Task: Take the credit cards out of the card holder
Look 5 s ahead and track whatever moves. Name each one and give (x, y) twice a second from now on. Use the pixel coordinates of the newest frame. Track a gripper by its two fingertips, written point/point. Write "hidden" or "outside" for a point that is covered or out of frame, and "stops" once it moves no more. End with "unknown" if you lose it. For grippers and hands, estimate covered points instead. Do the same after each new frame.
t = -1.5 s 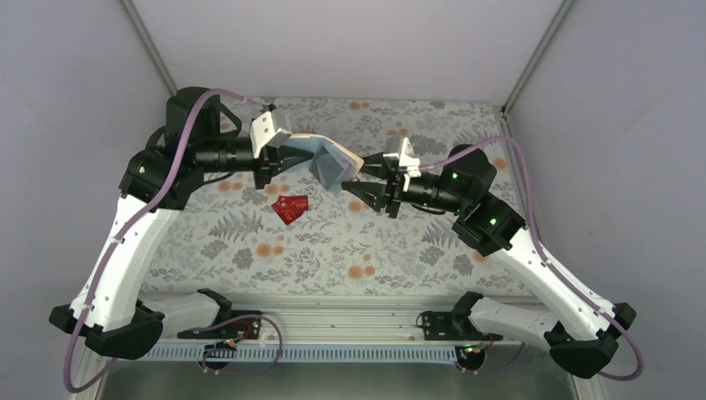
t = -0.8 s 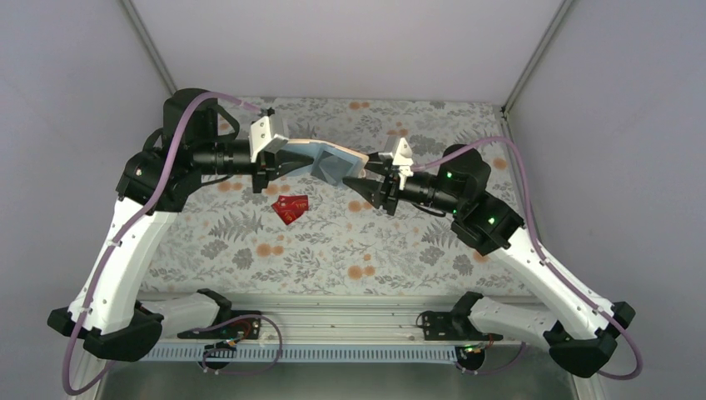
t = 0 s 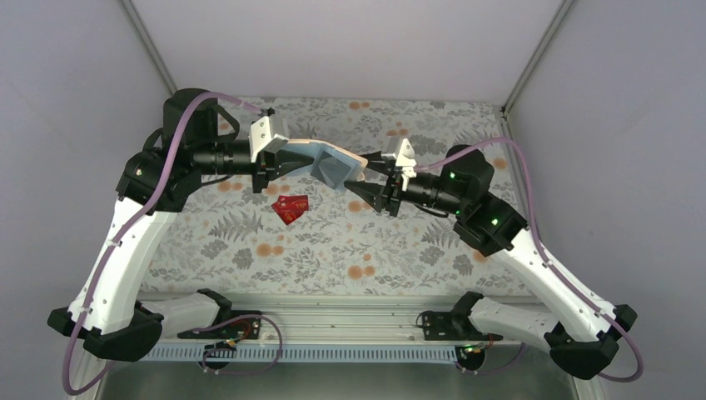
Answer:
robot's left gripper: (312, 158)/(312, 158) (312, 158)/(312, 159) (312, 156)/(314, 167) (315, 156)/(317, 173) (317, 166)/(317, 167) stops
robot's right gripper: (346, 181)/(355, 158) (342, 167)/(351, 148) (332, 171)/(333, 168) (331, 175)/(332, 172) (332, 179)/(334, 167) (357, 181)/(364, 160) (350, 182)/(354, 166) (349, 180)/(354, 165) (353, 178)/(359, 162) (346, 187)/(351, 166) (336, 181)/(341, 155)

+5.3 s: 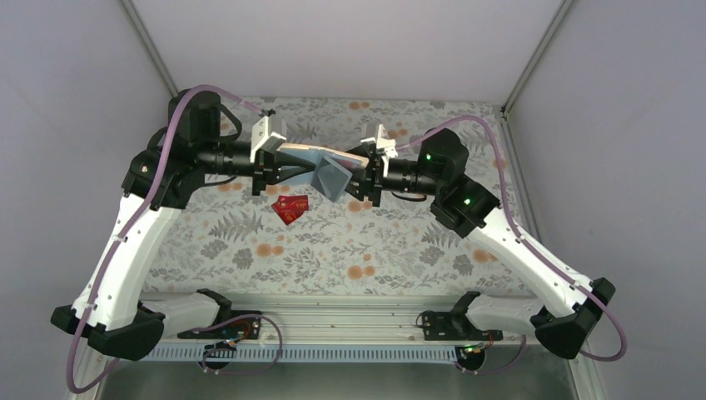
blue card holder: (322, 169) (332, 127) (319, 129) (318, 130) (313, 128) (316, 128) (318, 126) (319, 121) (318, 119) (315, 132) (319, 161)
robot's left gripper: (314, 165)/(314, 165) (301, 125)/(317, 165) (304, 116)/(326, 152) (298, 110)/(323, 144) (286, 102)/(314, 137) (304, 112)/(326, 149) (298, 107)/(324, 143) (290, 99)/(320, 134) (285, 100)/(311, 129) (276, 96)/(306, 132) (300, 136)/(307, 176)
robot's right gripper: (325, 174)/(328, 161) (343, 134)/(344, 133) (322, 135)/(323, 135) (317, 135)/(318, 134) (317, 135)/(319, 134) (316, 134)/(318, 133) (320, 131)/(321, 131) (325, 127)/(326, 127) (322, 128)/(323, 128) (318, 141)/(319, 140) (328, 173)/(328, 171)

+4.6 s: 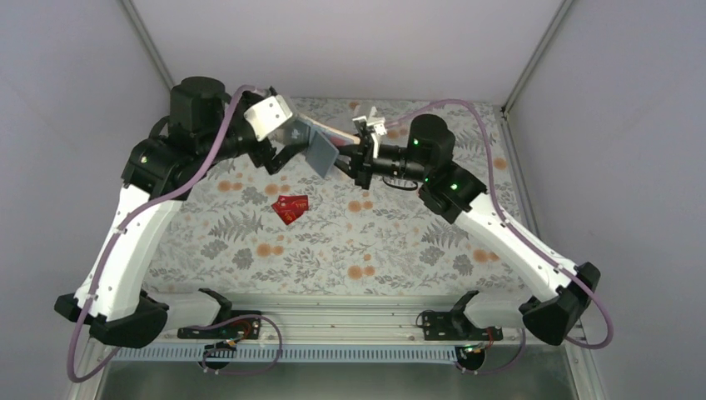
blue card holder: (316, 143) (320, 167) (319, 177) (313, 171) (312, 176) (312, 180) stops
robot's left gripper: (283, 103)/(308, 144) (305, 164)/(306, 182) (295, 162)/(296, 164) (302, 171)/(302, 172) (304, 187)/(304, 188) (304, 190)/(304, 191) (303, 188)/(303, 192) (302, 187)/(302, 197) (301, 194)/(300, 195) stops
robot's right gripper: (320, 151)/(320, 149) (329, 175)/(329, 173) (350, 150)/(367, 128) (331, 180)/(333, 168) (316, 187)/(317, 180) (311, 196)/(311, 192) (308, 192)/(308, 191) (319, 189)/(319, 189) (321, 196)/(322, 189) stops

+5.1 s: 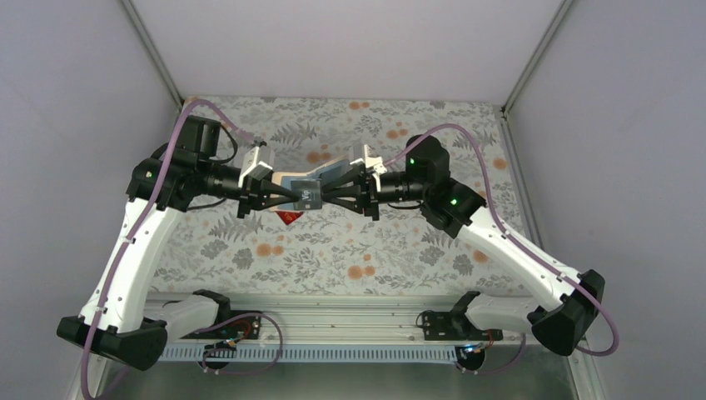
blue card holder: (312, 185) (311, 183) (312, 184) (311, 182) (313, 184) (315, 179) (310, 173) (304, 161) (296, 156) (300, 157) (310, 165)
black credit card: (307, 194) (307, 194) (307, 192) (306, 191) (308, 190) (319, 185) (340, 173) (361, 170) (367, 209) (371, 225) (373, 224)
robot's left gripper: (299, 195)/(299, 196) (299, 194)/(299, 195) (299, 192)/(299, 193) (299, 193)/(299, 194) (299, 190)/(299, 192) (299, 188)/(298, 189) (296, 182)/(296, 183) (286, 165)/(286, 166) (281, 160)/(281, 161) (283, 162)/(284, 162) (293, 167)/(294, 168)
robot's right gripper: (323, 196)/(323, 191) (322, 198)/(322, 188) (322, 198)/(322, 194) (318, 194)/(318, 190) (317, 193)/(317, 192) (330, 188)/(330, 187) (345, 178)/(345, 177) (376, 158)/(377, 157) (369, 222)/(370, 222) (375, 213)/(397, 213) (351, 188)/(363, 159)

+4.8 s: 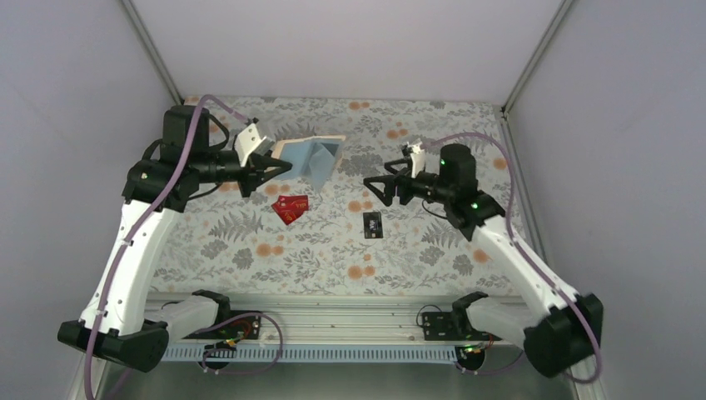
blue card holder: (307, 159) (315, 173) (315, 157) (288, 150) (285, 150) (292, 156) (300, 162) stops
robot's left gripper: (290, 163)/(290, 164) (295, 175)/(295, 176) (294, 166)/(297, 177) (285, 145)/(302, 174) (275, 142)/(292, 161) (284, 152)/(284, 153) (290, 161)/(290, 161) (291, 167)/(292, 168) (291, 167)/(292, 168) (288, 160)/(289, 160) (287, 158)/(288, 159)
robot's right gripper: (364, 181)/(384, 166) (341, 191)/(350, 159) (333, 169)/(334, 167) (301, 164)/(303, 163) (296, 166)/(298, 165) (305, 167)/(306, 166) (321, 184)/(333, 165) (327, 173)/(341, 154) (325, 174)/(349, 146) (354, 226)/(356, 179) (323, 200)/(330, 168)

